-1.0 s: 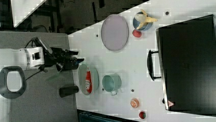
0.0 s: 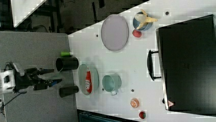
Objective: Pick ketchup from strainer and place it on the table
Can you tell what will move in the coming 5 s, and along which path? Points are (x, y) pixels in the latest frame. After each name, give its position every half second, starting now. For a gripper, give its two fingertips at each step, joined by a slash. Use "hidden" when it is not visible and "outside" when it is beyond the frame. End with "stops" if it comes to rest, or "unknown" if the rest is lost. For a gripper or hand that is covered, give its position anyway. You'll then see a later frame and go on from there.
red ketchup bottle: (88, 81) (88, 81) (88, 81) (88, 81) (88, 81) (88, 80) (88, 79) (82, 79) (73, 77) (69, 70) (82, 56)
black robot gripper: (62, 80)/(54, 71) (63, 88)/(59, 84) (72, 90)/(68, 88) (83, 91)/(79, 89) (92, 90)/(88, 89) (91, 89)/(88, 88) (91, 87)/(88, 86) (85, 88)/(81, 87) (77, 88)/(73, 87) (73, 80)/(69, 79) (85, 69)/(81, 67)

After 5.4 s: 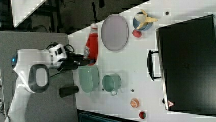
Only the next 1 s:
red ketchup bottle: (91, 47) (107, 53) (123, 59)
black robot gripper: (94, 61)/(89, 58) (109, 67)/(105, 63) (124, 73)/(120, 69)

